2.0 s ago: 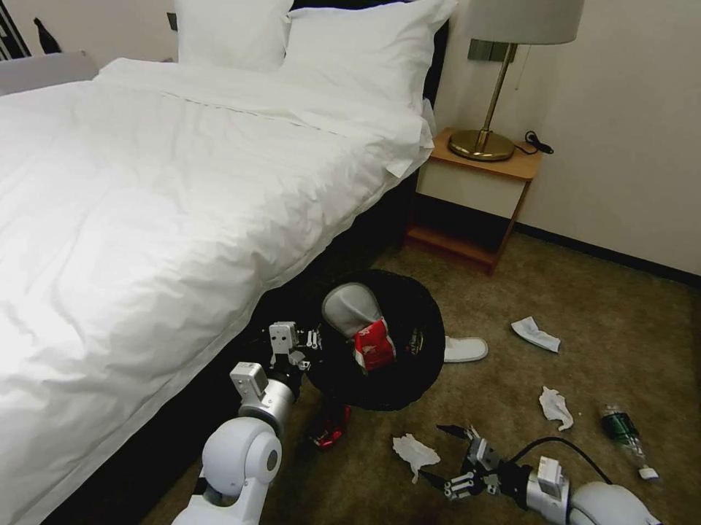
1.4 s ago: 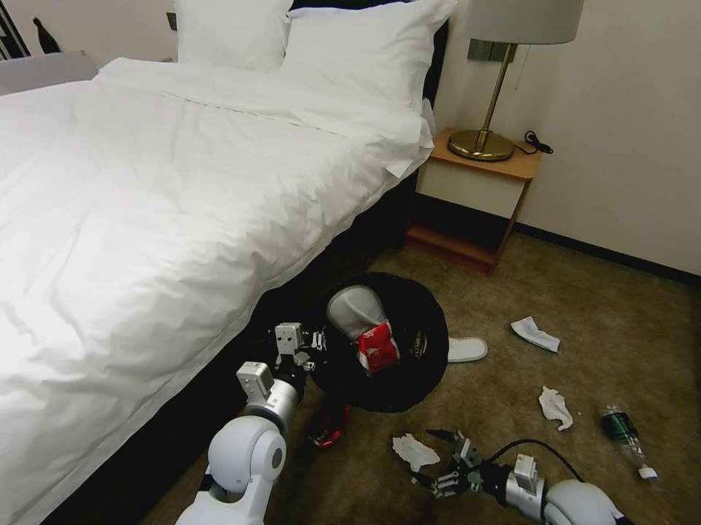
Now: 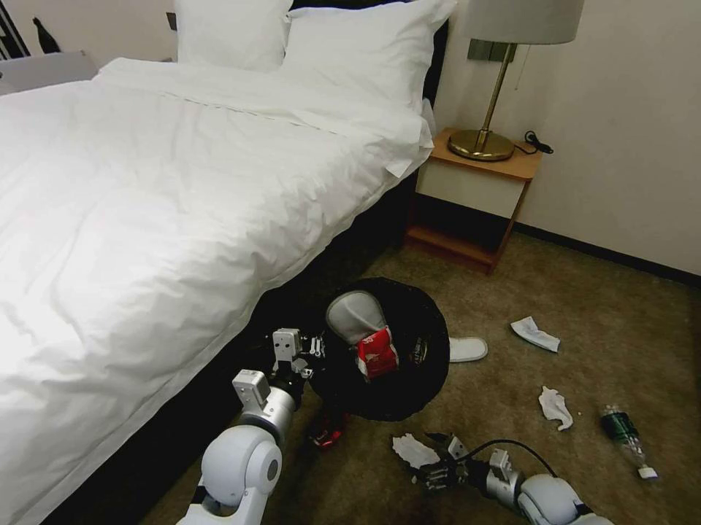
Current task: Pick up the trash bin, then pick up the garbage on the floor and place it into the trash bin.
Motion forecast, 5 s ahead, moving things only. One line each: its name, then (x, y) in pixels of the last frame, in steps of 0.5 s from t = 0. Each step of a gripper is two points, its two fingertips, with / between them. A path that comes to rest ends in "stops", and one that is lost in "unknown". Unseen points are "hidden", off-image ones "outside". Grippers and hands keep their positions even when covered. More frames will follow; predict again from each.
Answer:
black trash bin: (379, 349) (378, 351) (375, 350) (375, 347) (375, 346) (374, 353) (369, 363) (366, 369) (382, 388) (397, 403) (399, 400)
crumpled white tissue: (415, 454) (415, 454) (412, 454) (416, 459) (426, 459) (444, 429) (457, 359) (446, 323) (407, 338) (384, 354) (380, 369)
robot's left gripper: (324, 323)/(324, 323) (322, 326)/(322, 326) (319, 325)/(319, 325) (319, 321)/(319, 321) (318, 320)/(318, 320) (319, 329)/(319, 329) (316, 341)/(316, 341) (315, 349)/(316, 349) (331, 369)/(332, 369) (349, 383)/(349, 383) (349, 380)/(350, 380)
robot's right gripper: (428, 435)/(408, 467) (421, 433)/(400, 462) (406, 436)/(388, 459) (415, 453)/(410, 460) (415, 453)/(415, 453) (442, 420)/(442, 420) (454, 338)/(454, 338) (443, 300)/(443, 300) (395, 320)/(394, 320) (374, 333)/(374, 333) (369, 349)/(369, 349)

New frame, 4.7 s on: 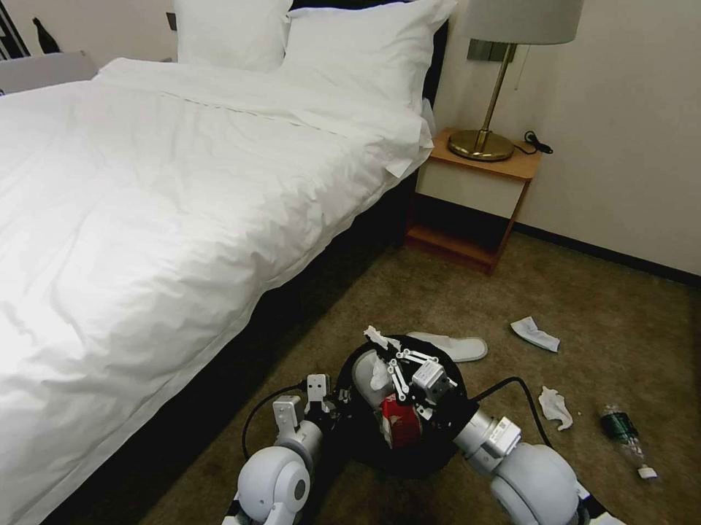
black trash bin: (401, 406) (397, 397) (393, 389) (391, 389) (387, 394) (381, 386) (375, 375) (378, 371) (381, 368) stops
crumpled white tissue: (380, 359) (379, 375) (373, 396) (368, 411) (365, 418) (358, 410) (352, 398) (354, 393) (357, 388) stops
robot's left gripper: (351, 382)/(351, 382) (347, 376)/(348, 376) (341, 368)/(342, 368) (340, 369)/(340, 369) (337, 373)/(338, 373) (327, 373)/(327, 373) (325, 354)/(325, 354) (329, 340)/(330, 340) (332, 339)/(332, 339) stops
robot's right gripper: (369, 340)/(369, 340) (370, 355)/(370, 356) (383, 343)/(367, 358) (398, 333)/(361, 369) (412, 310)/(371, 347) (462, 263)/(411, 298) (552, 300)/(492, 305) (505, 366)/(457, 361) (504, 364)/(456, 361) stops

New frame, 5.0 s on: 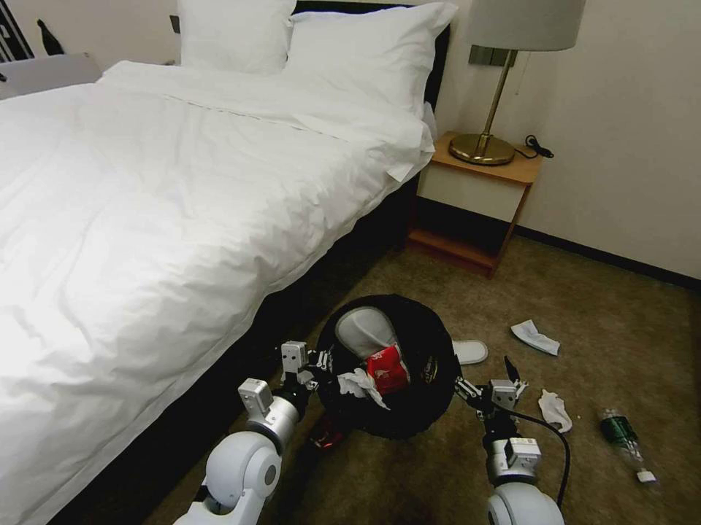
black trash bin: (386, 366) (386, 365) (386, 364) (383, 360) (372, 346) (369, 334) (374, 318) (376, 311) (380, 324) (381, 331) (381, 331)
crumpled white tissue: (360, 386) (360, 385) (360, 384) (358, 381) (350, 370) (349, 363) (354, 348) (357, 343) (363, 357) (363, 364) (362, 365)
crushed red can: (330, 429) (336, 427) (342, 426) (348, 424) stops
robot's left gripper: (334, 338)/(335, 338) (334, 336)/(334, 336) (334, 335)/(334, 335) (333, 336)/(334, 336) (320, 322)/(320, 322) (314, 316)/(315, 316) (320, 306)/(320, 306) (323, 298)/(324, 298) (329, 319)/(329, 319) stops
robot's right gripper: (504, 359)/(456, 357) (505, 360)/(456, 358) (503, 359)/(454, 358) (499, 361)/(451, 360) (497, 366)/(453, 378) (475, 374)/(440, 398) (416, 381)/(391, 416) (379, 391)/(362, 430) (377, 389)/(367, 432) (373, 394)/(371, 439) (368, 403)/(371, 448)

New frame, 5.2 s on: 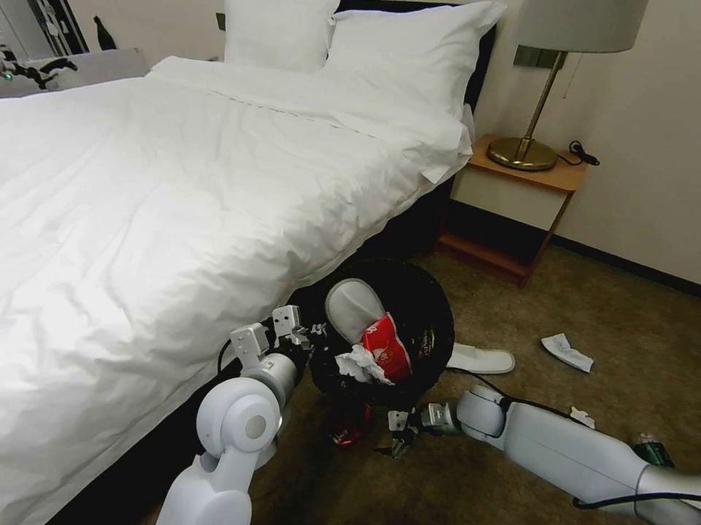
robot's right gripper: (373, 406)/(376, 450) (397, 401)/(401, 442) (398, 386)/(402, 426) (389, 367)/(392, 406) (383, 360)/(386, 398) (382, 385)/(396, 422) (369, 399)/(386, 435) (345, 401)/(362, 437) (350, 405)/(366, 441) (349, 402)/(365, 437) (349, 395)/(366, 429)

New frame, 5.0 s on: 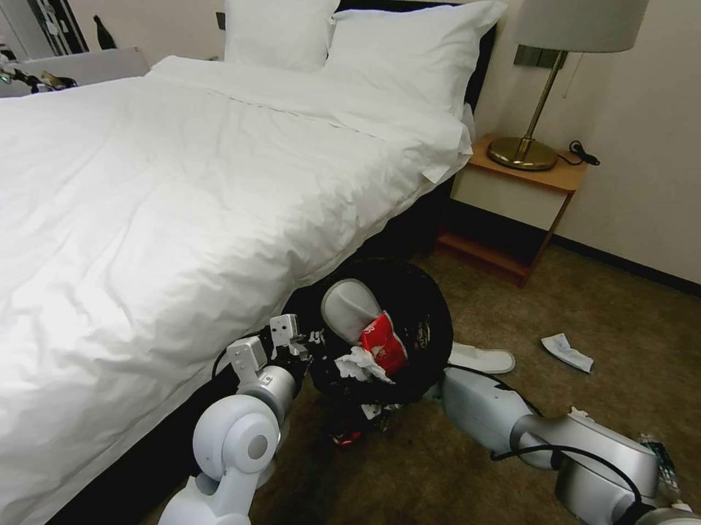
crushed red can: (352, 423) (349, 422) (347, 421) (345, 420) (351, 439) (356, 459) (358, 464) stops
robot's left gripper: (325, 328)/(325, 328) (325, 329)/(326, 329) (327, 329)/(327, 329) (327, 329)/(328, 329) (328, 329)/(329, 329) (328, 328)/(329, 328) (325, 326)/(326, 326) (318, 318)/(319, 318) stops
robot's right gripper: (349, 395)/(366, 429) (346, 383)/(363, 416) (344, 378)/(360, 411) (344, 386)/(354, 405) (349, 394)/(350, 397) (349, 395)/(349, 395) (341, 385)/(348, 399) (324, 379)/(337, 413) (336, 398)/(348, 439) (366, 417)/(381, 458) (355, 419)/(369, 462)

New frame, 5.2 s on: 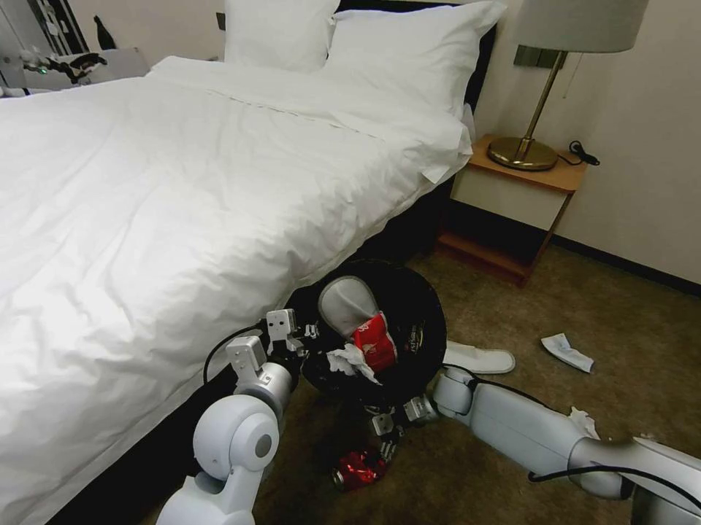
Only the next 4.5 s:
robot's right gripper: (351, 418)/(364, 460) (337, 428)/(351, 470) (347, 435)/(362, 477) (340, 435)/(354, 477) (333, 438)/(347, 480) (338, 431)/(352, 473) (331, 420)/(344, 462) (312, 421)/(325, 464) (324, 426)/(337, 468) (349, 422)/(361, 464)

